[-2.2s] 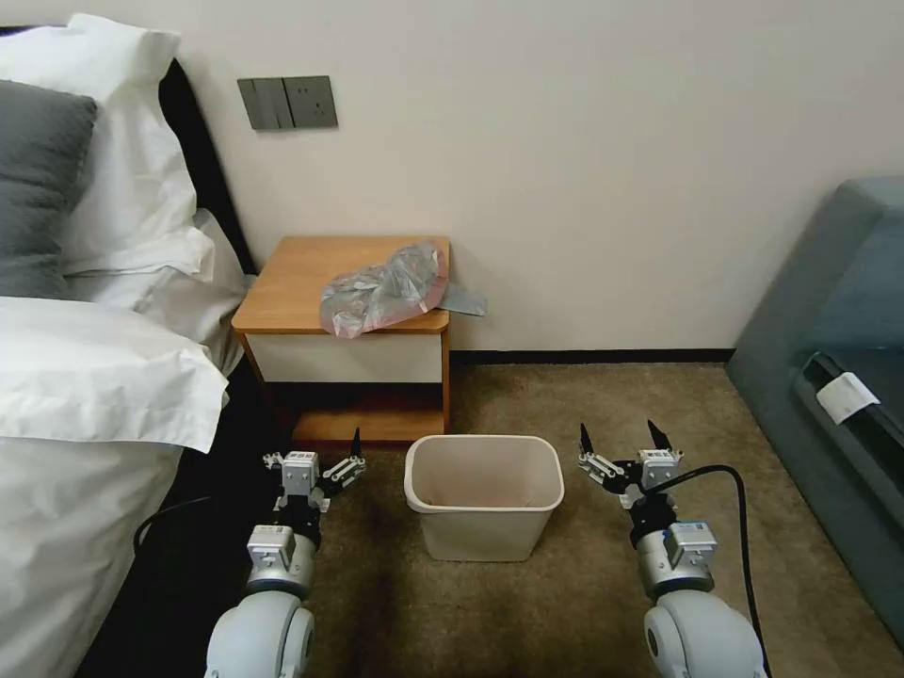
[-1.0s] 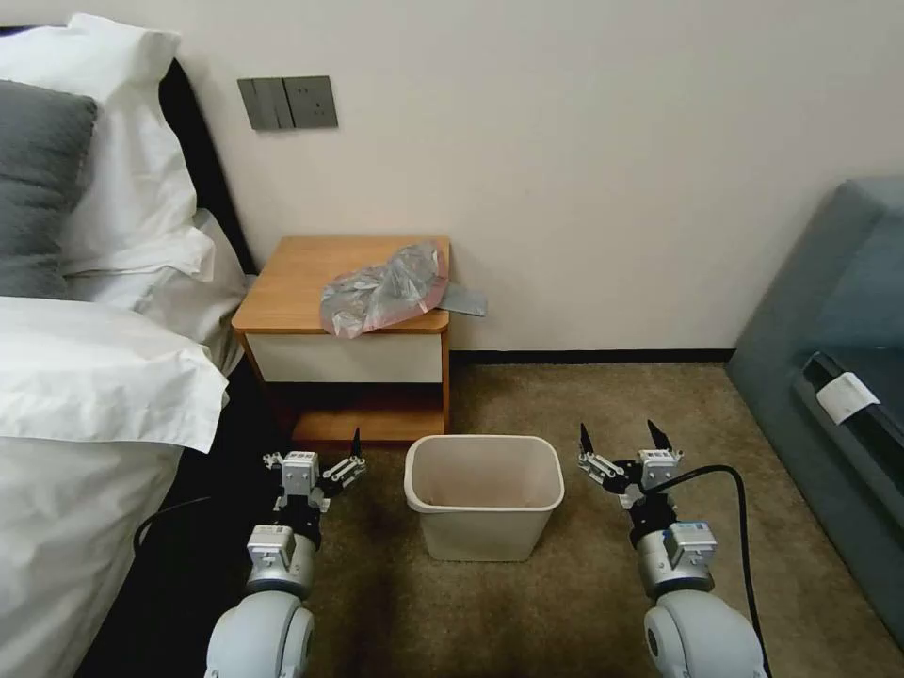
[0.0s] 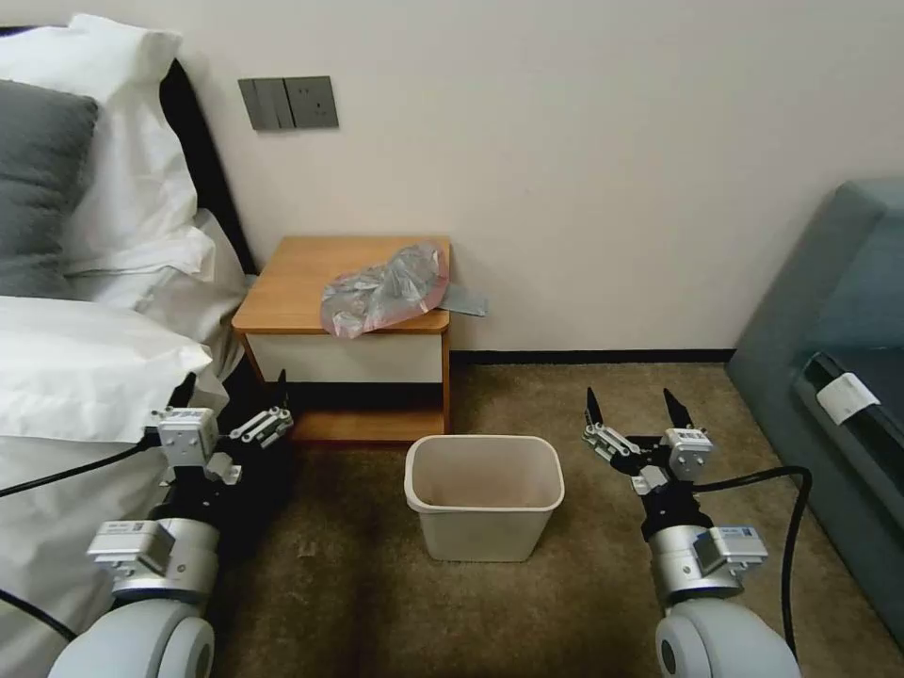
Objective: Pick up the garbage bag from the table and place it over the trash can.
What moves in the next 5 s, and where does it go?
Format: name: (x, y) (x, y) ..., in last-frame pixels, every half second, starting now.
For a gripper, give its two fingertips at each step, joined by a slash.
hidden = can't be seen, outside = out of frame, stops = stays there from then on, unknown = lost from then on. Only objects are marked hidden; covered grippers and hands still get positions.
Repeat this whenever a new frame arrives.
grey garbage bag with red rim: (391, 291) (391, 291) (391, 291) (391, 291) (391, 291) (391, 291) (390, 295) (386, 309) (379, 366) (410, 433) (435, 462)
robot's left gripper: (195, 370)/(282, 370) (210, 391)/(292, 390) (204, 387)/(288, 387) (194, 384)/(280, 383) (190, 383)/(278, 383) (189, 385)/(278, 385) (188, 385)/(277, 384) (192, 383)/(280, 383) (197, 382)/(284, 382) (207, 384)/(292, 386) (225, 387)/(306, 389)
robot's right gripper: (666, 394)/(592, 392) (640, 386)/(580, 382) (580, 374)/(543, 358) (504, 346)/(494, 307) (485, 328)/(481, 288) (472, 319)/(469, 288) (470, 308)/(469, 297) (471, 311)/(471, 311) (470, 356)/(470, 356) (483, 405)/(483, 405) (513, 434)/(513, 434)

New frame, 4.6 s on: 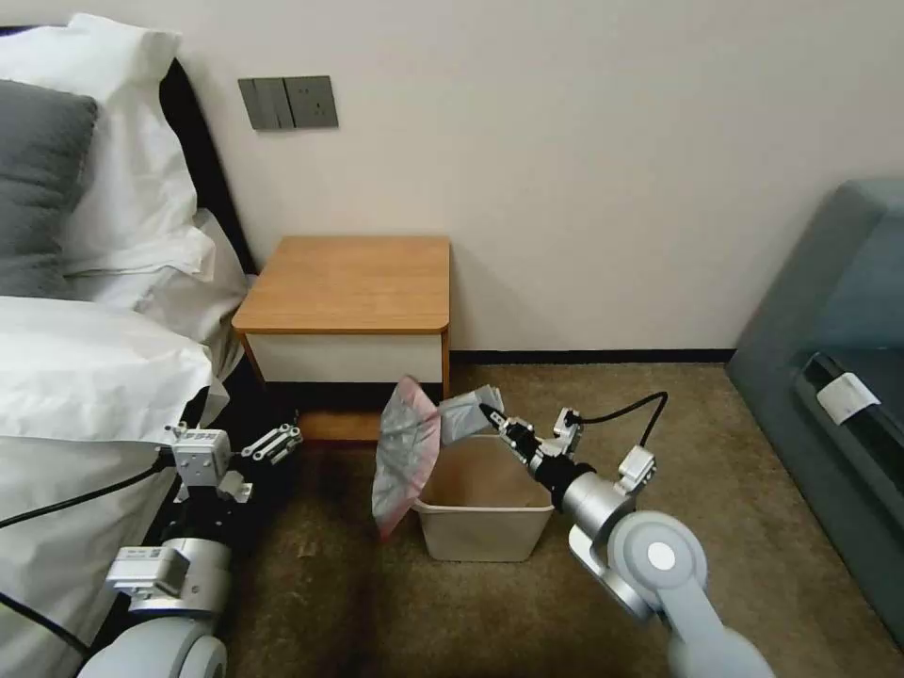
grey garbage bag with red rim: (418, 446) (439, 466) (443, 461) (446, 457) (447, 457) (451, 462) (454, 467) stops
robot's left gripper: (210, 384)/(294, 386) (229, 389)/(309, 390) (241, 396)/(317, 395) (241, 395)/(317, 394) (240, 396)/(316, 395) (259, 401)/(332, 401) (344, 417)/(407, 423) (365, 440)/(424, 443) (380, 467)/(437, 466) (388, 472)/(441, 469) (400, 472)/(423, 471)
robot's right gripper: (483, 411)/(483, 411) (519, 438)/(519, 438) (530, 461)/(530, 461) (536, 466)/(530, 461) (557, 470)/(530, 448) (575, 455)/(539, 424) (594, 438)/(556, 405) (601, 453)/(565, 418) (603, 463)/(568, 427) stops

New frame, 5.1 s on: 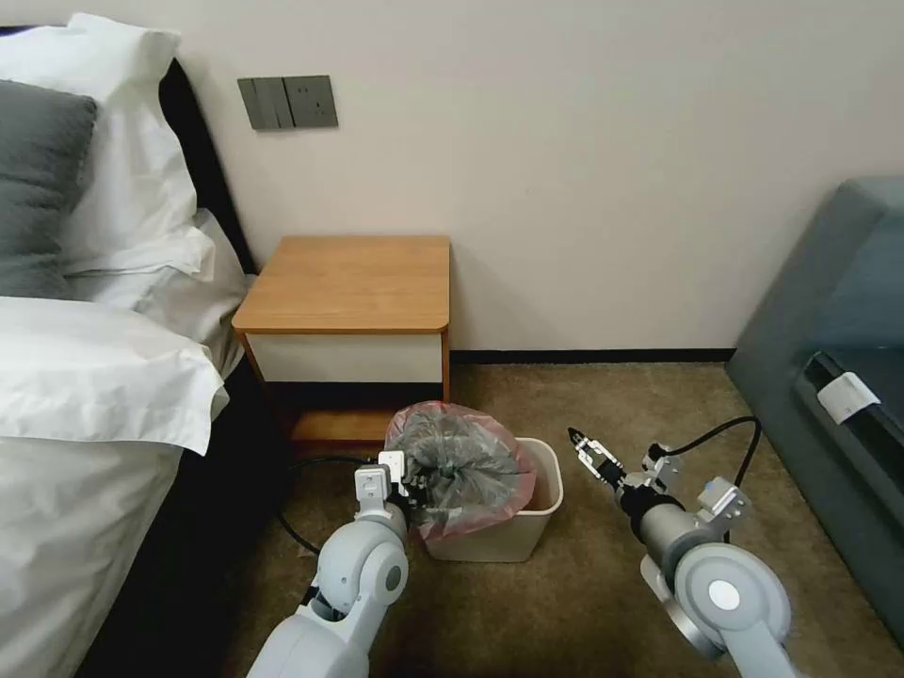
grey garbage bag with red rim: (460, 470) (453, 455) (440, 434) (424, 411) (420, 401) (419, 396) (417, 391) (417, 391) (420, 393) (423, 397) (425, 397)
beige trash can: (483, 497) (477, 479) (466, 451) (454, 423) (451, 416) (452, 412) (449, 410) (449, 412) (452, 412) stops
robot's left gripper: (403, 472)/(420, 471) (404, 460)/(408, 459) (390, 427)/(395, 427) (373, 401)/(377, 400) (369, 391)/(374, 391) (365, 384)/(370, 383) (363, 375)/(367, 375) (363, 374)/(367, 374) (365, 376)/(370, 377) stops
robot's right gripper: (609, 466)/(572, 431) (605, 451)/(568, 418) (571, 415)/(529, 391) (511, 431)/(468, 411) (512, 423)/(471, 395) (509, 421)/(470, 388) (510, 416)/(469, 382) (505, 408)/(461, 376) (512, 396)/(460, 381) (515, 387)/(459, 382) (510, 385)/(456, 379)

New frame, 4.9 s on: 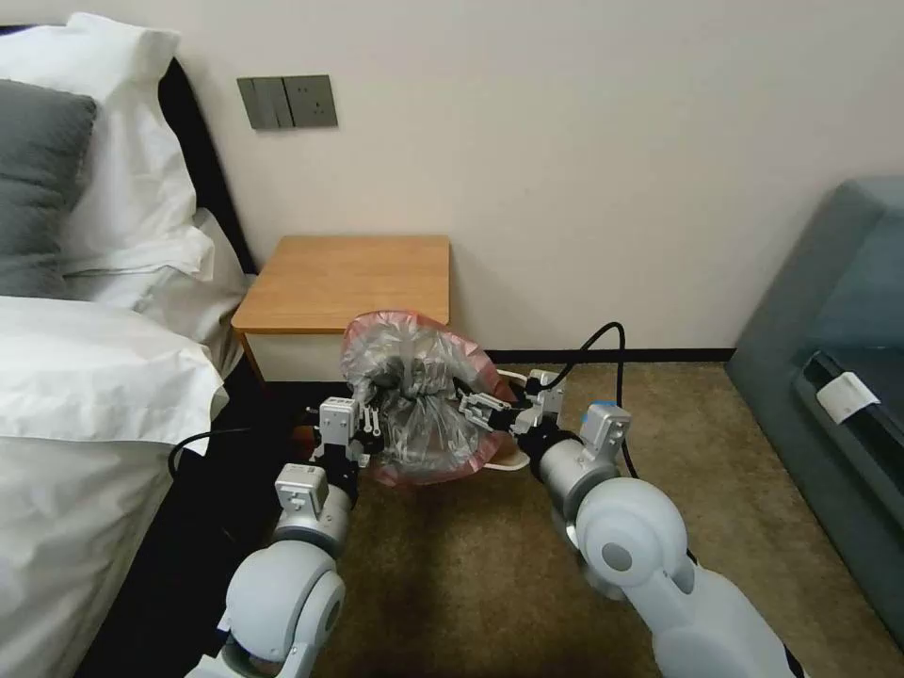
grey garbage bag with red rim: (425, 397) (427, 397) (428, 399) (429, 401) (449, 395) (456, 395) (456, 391) (450, 392) (445, 393) (439, 390) (434, 388)
robot's left gripper: (370, 379)/(374, 380) (372, 376)/(378, 377) (372, 379)/(377, 380) (372, 384)/(376, 385) (376, 381)/(381, 382) (378, 376)/(382, 376) (371, 366)/(375, 366) (363, 361)/(367, 361) (366, 365)/(370, 364) (361, 369)/(364, 369) (348, 368)/(352, 367)
robot's right gripper: (511, 386)/(457, 380) (499, 385)/(458, 380) (481, 383)/(470, 382) (488, 375)/(488, 375) (525, 358)/(525, 358) (556, 350)/(555, 350) (549, 366)/(549, 366) (537, 378)/(537, 378) (543, 378)/(537, 377) (574, 376)/(539, 372) (590, 378)/(539, 364)

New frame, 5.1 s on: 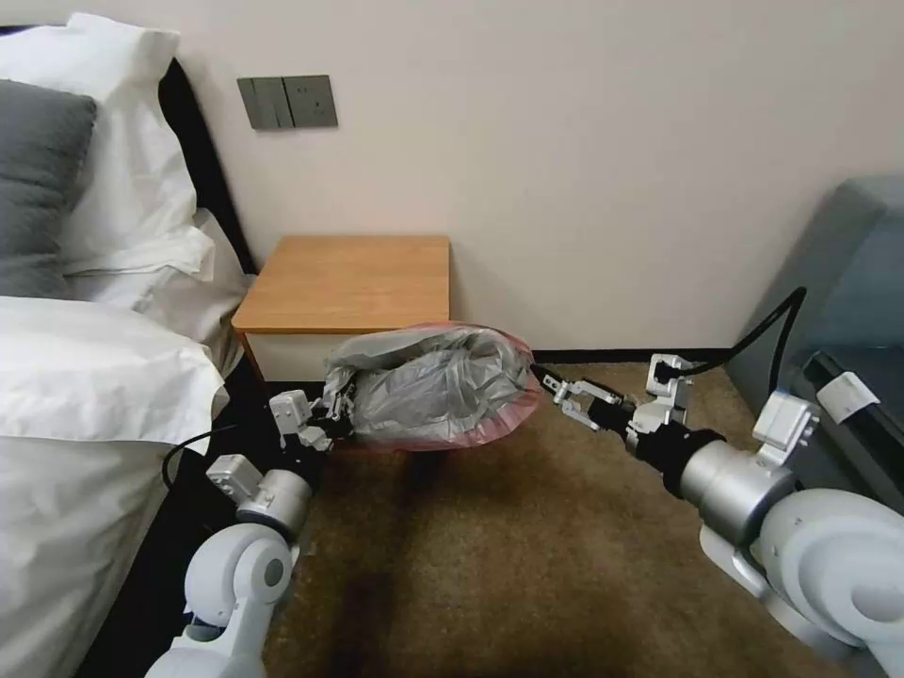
robot's left gripper: (348, 367)/(352, 367) (346, 364)/(349, 364) (345, 372)/(349, 372) (348, 381)/(351, 380) (352, 382)/(356, 381) (352, 381)/(356, 380) (344, 372)/(347, 371) (340, 371)/(344, 370) (342, 372)/(346, 371) (330, 371)/(334, 370) (328, 368)/(332, 367)
robot's right gripper: (585, 385)/(535, 369) (532, 431)/(497, 401) (530, 465)/(498, 430) (508, 441)/(487, 415) (498, 435)/(492, 428) (495, 451)/(495, 451) (491, 467)/(491, 467) (502, 453)/(502, 453) (543, 428)/(524, 412) (548, 412)/(522, 387) (540, 402)/(522, 381)

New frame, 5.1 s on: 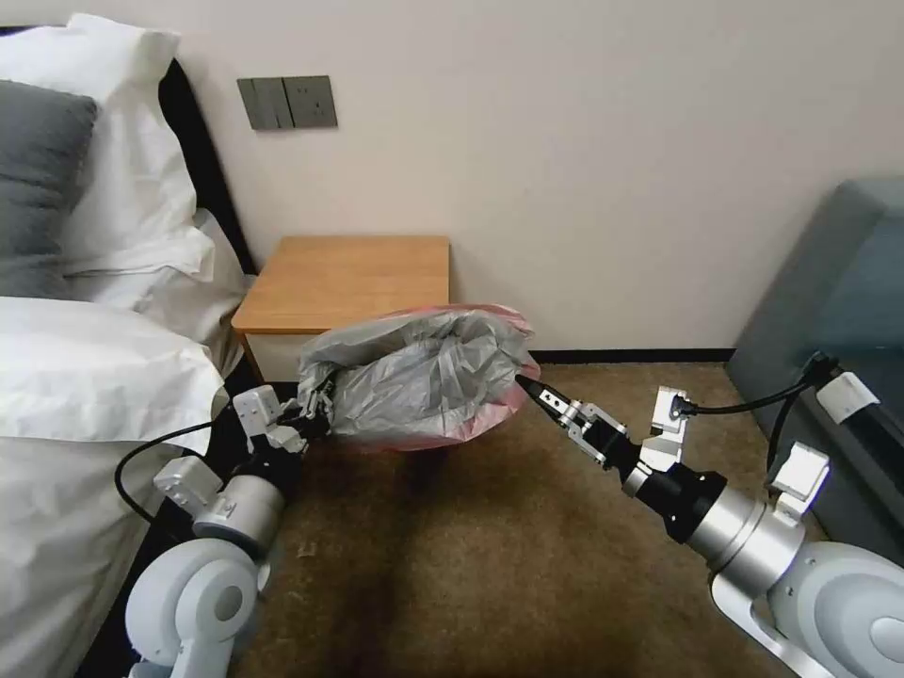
grey garbage bag with red rim: (418, 377) (422, 376) (420, 376) (420, 378) (418, 378) (416, 377) (418, 376) (425, 378) (432, 380) (441, 382) (451, 386)
robot's left gripper: (328, 367)/(332, 366) (332, 368)/(336, 366) (332, 369)/(336, 368) (330, 367)/(334, 366) (334, 361)/(338, 360) (320, 359)/(324, 358) (321, 358)/(325, 357) (327, 359)/(331, 358) (341, 362)/(345, 361) (353, 364)/(357, 364) (358, 367)/(362, 366)
robot's right gripper: (541, 403)/(523, 381) (535, 391)/(526, 377) (530, 385)/(529, 383) (531, 393)/(531, 393) (531, 418)/(531, 418) (554, 417)/(545, 409) (547, 439)/(522, 412) (497, 456)/(466, 456) (496, 470)/(462, 510) (496, 446)/(462, 479) (484, 443)/(450, 473)

